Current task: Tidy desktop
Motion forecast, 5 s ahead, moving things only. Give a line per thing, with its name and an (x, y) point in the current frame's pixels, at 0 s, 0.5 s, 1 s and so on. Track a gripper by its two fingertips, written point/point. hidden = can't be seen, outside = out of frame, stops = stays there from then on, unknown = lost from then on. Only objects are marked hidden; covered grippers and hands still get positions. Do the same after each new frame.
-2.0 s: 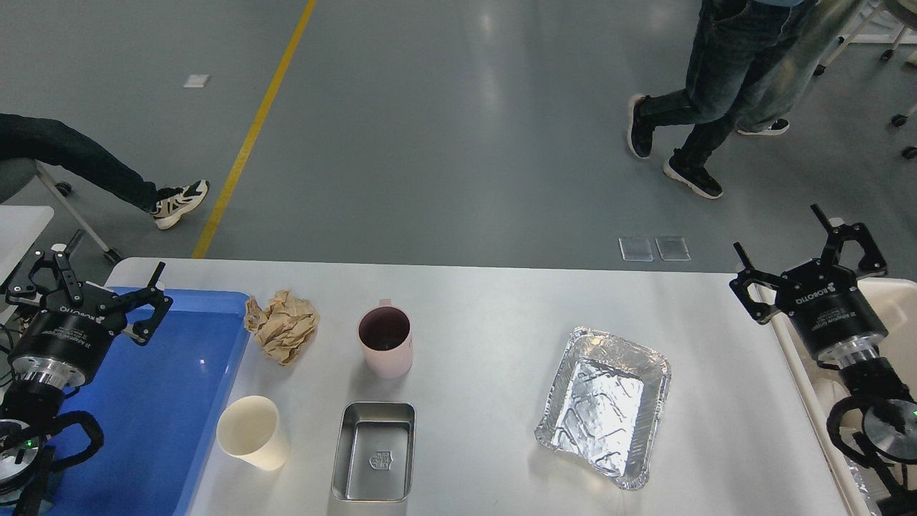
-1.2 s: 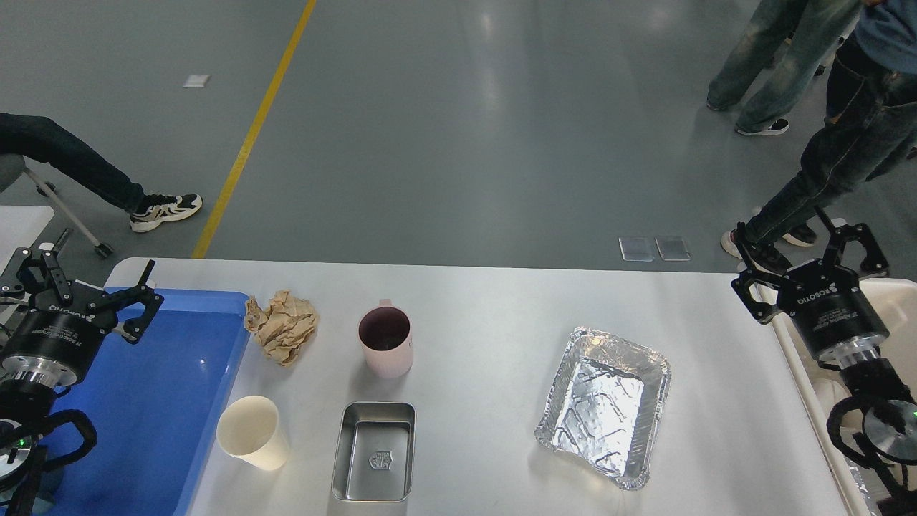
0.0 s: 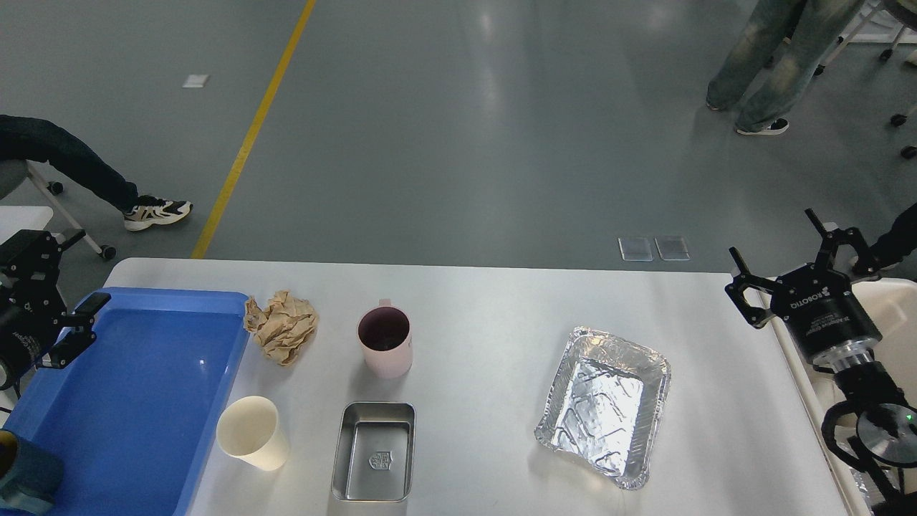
robot's left gripper: (81, 234)/(103, 292) (92, 269)/(61, 318) (151, 323)/(95, 346) (146, 298)/(90, 321) (172, 350)/(117, 367) (142, 316)/(84, 332) (156, 314)/(103, 334) (162, 328)/(109, 346) (216, 277)/(169, 291) (329, 283)/(285, 292) (361, 301)/(318, 310)
robot's right gripper: (802, 204)/(734, 240) (795, 207)/(727, 243) (797, 211)/(730, 247) (800, 212)/(734, 249) (804, 211)/(738, 248) (805, 210)/(739, 247) (805, 209)/(739, 247) (804, 210)/(738, 248) (805, 212)/(739, 249) (810, 213)/(744, 251) (816, 214)/(749, 252)

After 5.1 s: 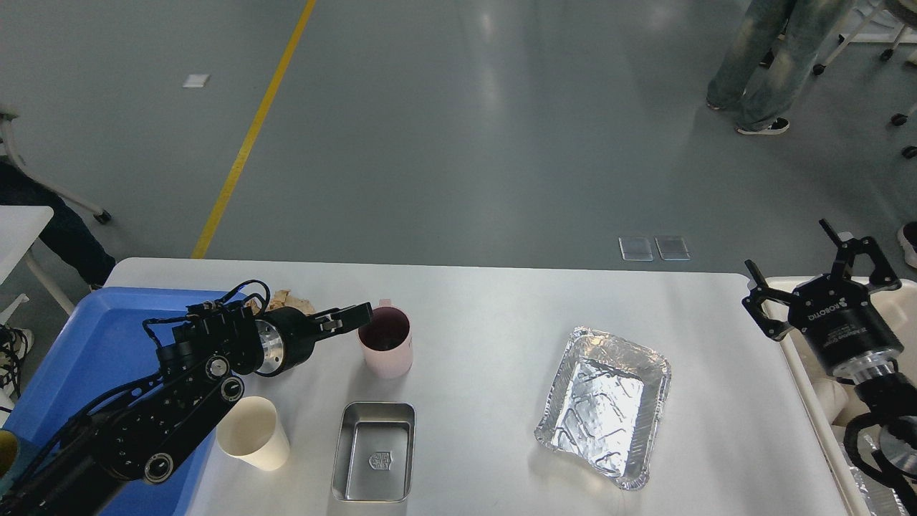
pink mug: (385, 341) (385, 341) (381, 343) (389, 322) (329, 273) (178, 269) (128, 370) (109, 423) (118, 434) (126, 444) (128, 446)
robot's left gripper: (367, 304)/(325, 314) (357, 323)/(333, 329) (356, 329)/(355, 329) (359, 316)/(359, 316) (294, 245)/(294, 245) (132, 266)/(132, 266) (72, 373)/(72, 373) (66, 424)/(66, 424) (86, 428)/(54, 440) (132, 401)/(76, 424) (106, 333)/(55, 357)

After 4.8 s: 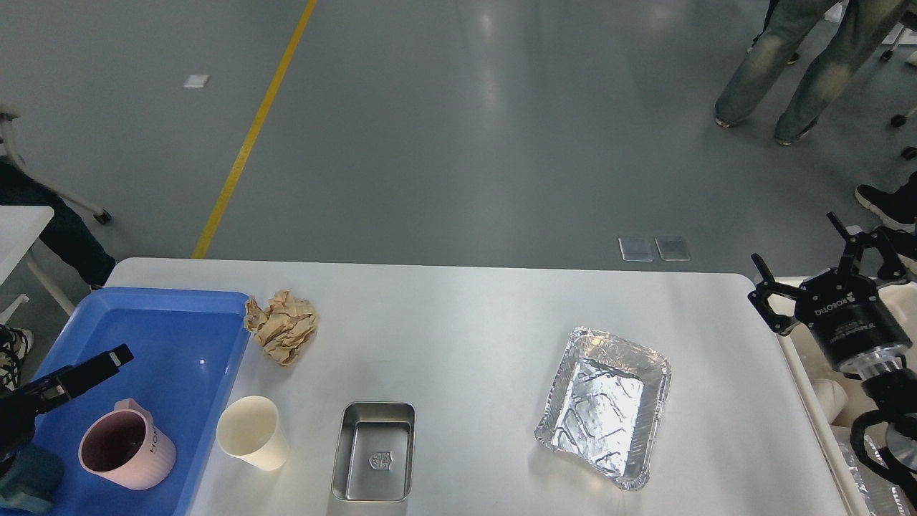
robot's left gripper: (127, 343)/(78, 366) (102, 364)/(50, 388) (114, 379)/(62, 399) (74, 288)/(10, 304) (97, 283)/(36, 296) (159, 268)/(101, 275) (315, 302)/(265, 295) (367, 354)/(318, 342) (369, 384)/(323, 367) (360, 392)/(323, 379) (372, 392)/(336, 375)

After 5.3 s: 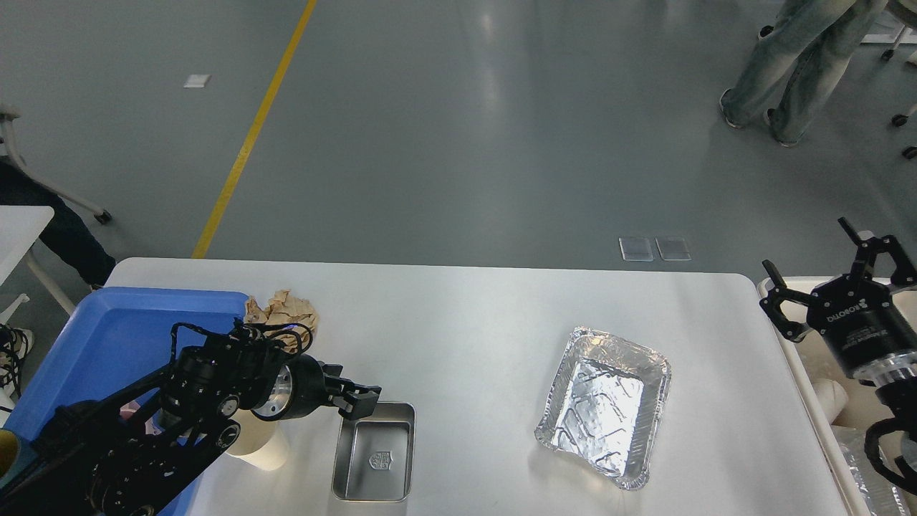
small stainless steel tray: (374, 451) (374, 451) (374, 451) (374, 450) (374, 448) (371, 408) (346, 311) (274, 255) (166, 284) (138, 300) (155, 320)
robot's left gripper: (377, 386)/(342, 367) (381, 398)/(343, 372) (371, 407)/(338, 383) (350, 406)/(339, 397) (348, 402)/(348, 402) (373, 359)/(373, 359) (341, 241)/(341, 241) (215, 201)/(215, 201) (115, 256)/(114, 257) (76, 273)/(74, 273) (96, 299)/(94, 300)

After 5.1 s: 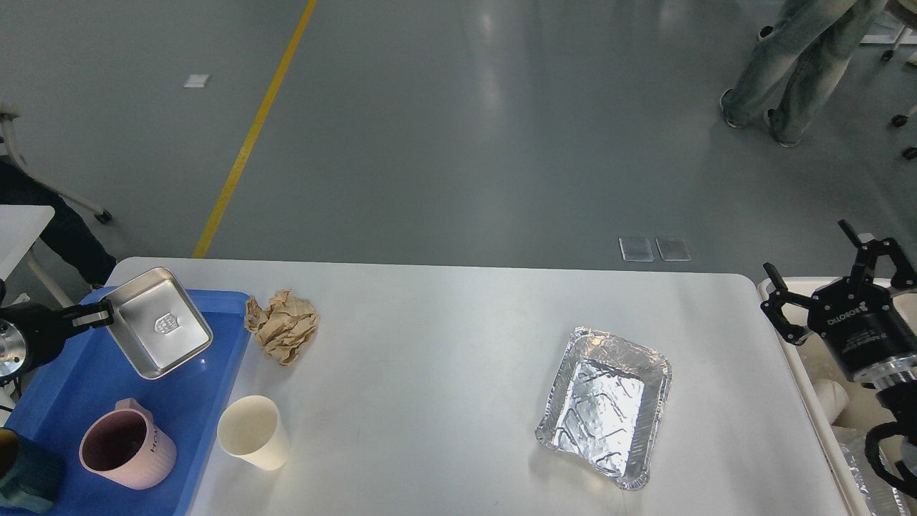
small stainless steel tray: (158, 322) (176, 337) stops
robot's left gripper: (105, 302)/(102, 302) (130, 314)/(119, 316) (146, 322)/(90, 334) (69, 167)/(51, 213) outside/(44, 195) (8, 148)/(86, 180) (2, 170)/(84, 185) (172, 218)/(231, 243) (180, 264)/(241, 289) (179, 273)/(240, 298) (170, 277)/(232, 301)
robot's right gripper: (837, 216)/(769, 255) (838, 219)/(770, 258) (837, 219)/(770, 259) (835, 219)/(767, 259) (845, 218)/(777, 258) (847, 212)/(778, 253) (845, 210)/(777, 251) (852, 202)/(785, 245) (803, 204)/(779, 254) (841, 234)/(873, 253) (851, 289)/(899, 284)

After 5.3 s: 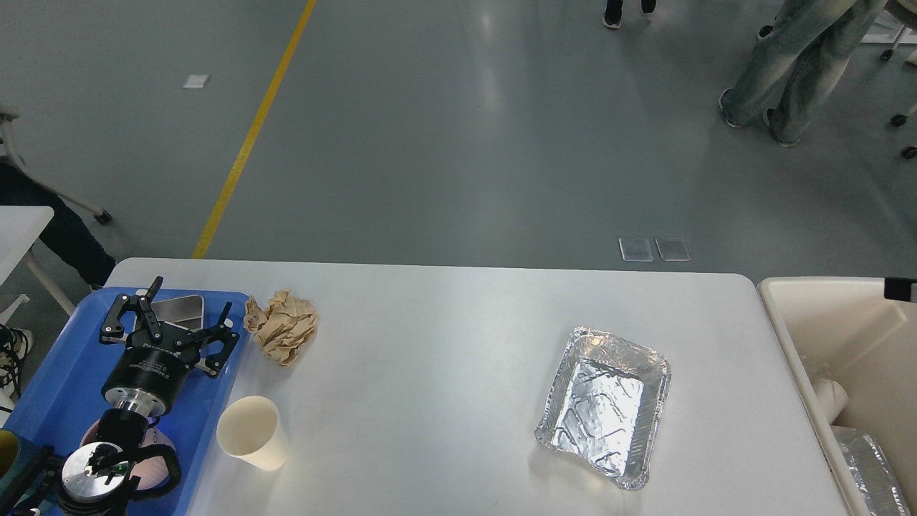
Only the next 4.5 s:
robot's left gripper: (169, 279)/(230, 303) (168, 280)/(229, 304) (167, 287)/(227, 310) (167, 290)/(227, 313) (172, 292)/(231, 316) (171, 295)/(230, 318) (168, 301)/(227, 324) (164, 306)/(224, 329) (162, 310)/(222, 333) (156, 313)/(217, 335)
robot's right gripper: (877, 282)/outside (821, 324)/(877, 311) (844, 301)/(915, 281) (819, 315)/(886, 295) (756, 336)/(812, 334) (729, 340)/(782, 331) (680, 347)/(728, 324) (644, 358)/(686, 327) (627, 366)/(663, 331) (618, 368)/(648, 331)

